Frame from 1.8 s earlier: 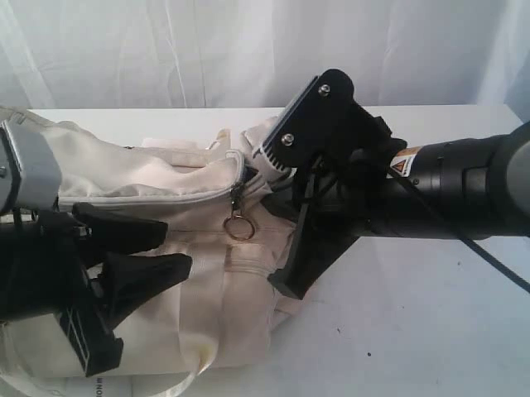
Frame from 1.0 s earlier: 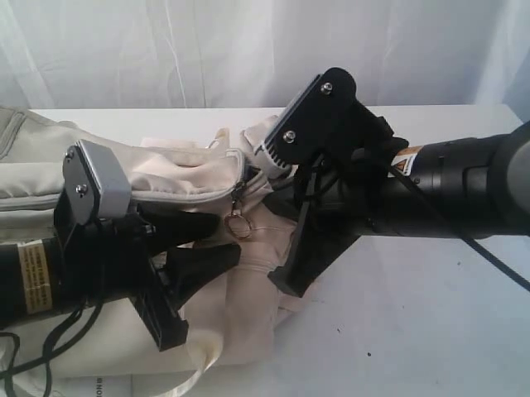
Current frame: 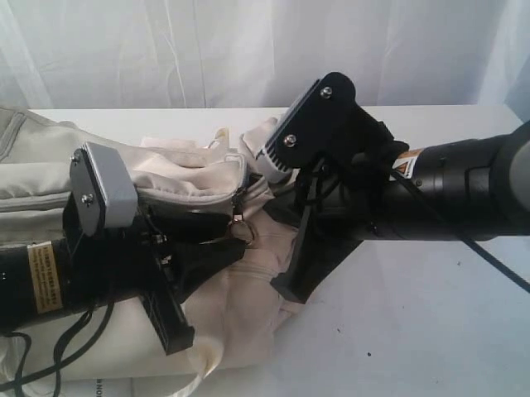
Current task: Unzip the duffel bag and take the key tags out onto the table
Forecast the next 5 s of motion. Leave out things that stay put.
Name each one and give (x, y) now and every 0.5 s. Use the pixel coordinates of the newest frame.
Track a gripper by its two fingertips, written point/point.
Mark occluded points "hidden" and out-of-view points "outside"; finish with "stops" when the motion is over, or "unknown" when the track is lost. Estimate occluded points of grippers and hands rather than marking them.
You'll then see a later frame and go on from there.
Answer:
beige duffel bag: (137, 251) (137, 251) (137, 251) (137, 251) (137, 251) (138, 249) (152, 242) (184, 240) (200, 247) (205, 253) (205, 255)
robot's left gripper: (229, 219)/(249, 246) (240, 236)/(247, 247) (241, 228)/(257, 253) (250, 209)/(272, 247) (238, 226)/(242, 231) (139, 193)/(144, 195) (50, 171)/(56, 171) outside outside outside (42, 169)/(49, 172)
robot's right gripper: (270, 208)/(270, 207) (270, 210)/(270, 209) (270, 210)/(271, 209) (270, 208)/(270, 207) (270, 204)/(271, 203) (271, 188)/(271, 187) (315, 175)/(315, 174) (392, 168)/(393, 167) (427, 163)/(428, 162) (393, 142)/(436, 99) (225, 221)/(245, 150)

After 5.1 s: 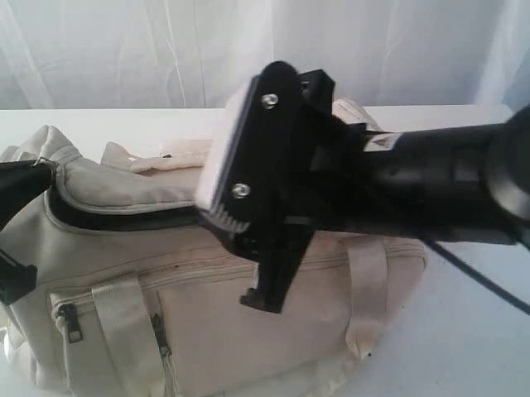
beige duffel bag: (205, 255) (205, 255) (207, 258) (209, 261) (211, 265) (211, 266) (211, 266) (211, 263) (211, 261) (211, 258) (210, 249)
robot's left gripper: (45, 170)/(51, 173) (46, 170)/(53, 174) (1, 155)/(8, 158) (6, 162)/(13, 165) (4, 154)/(12, 157) (1, 161)/(9, 164) outside outside outside outside outside
robot's right gripper: (201, 222)/(222, 152) (128, 209)/(144, 161) (118, 210)/(118, 208) (115, 216)/(115, 214) (138, 216)/(138, 214) (164, 206)/(165, 205) (154, 166)/(154, 164) (137, 154)/(137, 153) (133, 137)/(134, 136) (132, 135)/(133, 134) (103, 53)/(105, 51)

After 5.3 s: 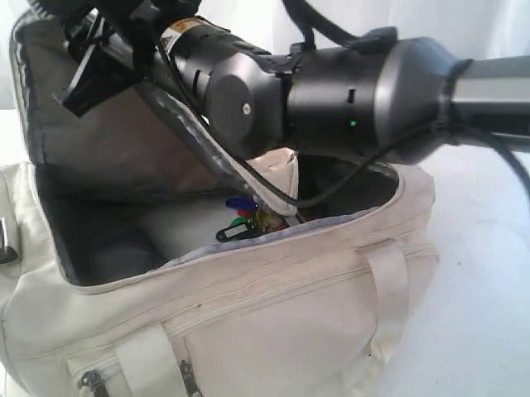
beige duffel bag: (209, 241) (210, 242) (211, 244) (211, 246) (211, 247) (211, 251) (211, 257) stops
robot's left gripper: outside outside outside (41, 261)/(43, 262) (56, 271)/(59, 272) (56, 272)/(59, 273) (56, 274)/(59, 275) (44, 277)/(47, 278) stops
robot's right gripper: (72, 33)/outside outside (169, 7)/outside outside (197, 167)/(198, 166) (257, 200)/(257, 199) (245, 82)/(246, 81) (250, 171)/(255, 165) (243, 244)/(276, 213) (227, 232)/(261, 205) (237, 211)/(249, 201)

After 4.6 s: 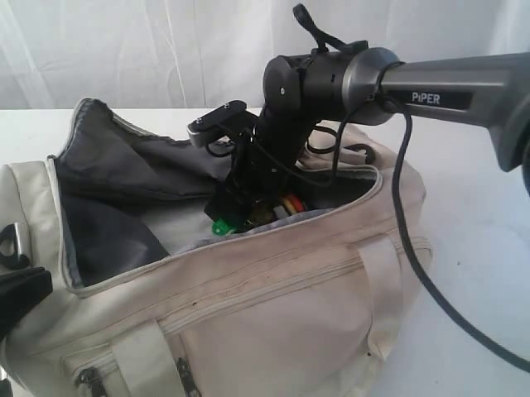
bunch of colourful key tags: (261, 218) (263, 211) (268, 151) (370, 130) (473, 109) (516, 174) (473, 249) (460, 279) (460, 284) stops
robot's left gripper: (49, 278)/(52, 279) (47, 278)/(50, 280) (45, 278)/(48, 280) (46, 278)/(49, 280) (76, 281)/(78, 283) (78, 282)/(80, 284) (78, 282)/(80, 285) (78, 282)/(80, 285) (77, 280)/(79, 283) (48, 217)/(50, 219) (5, 171)/(8, 173)
robot's right gripper: (229, 226)/(256, 204) (241, 203)/(249, 196) (246, 91)/(249, 88) outside outside (514, 104)/(519, 100) (440, 197)/(444, 194) (423, 214)/(466, 189) (445, 117)/(507, 93) outside outside

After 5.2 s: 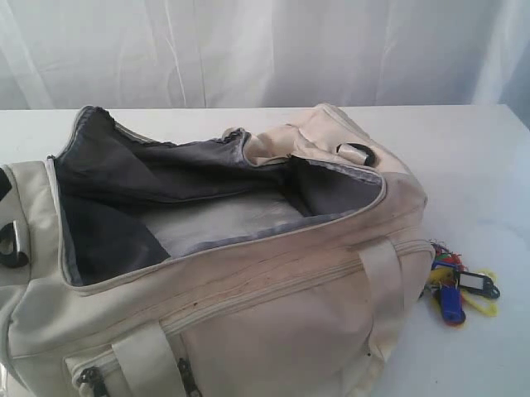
robot's left gripper: (2, 173)/(6, 175) (2, 173)/(6, 175) (3, 175)/(7, 177) outside outside outside outside stops

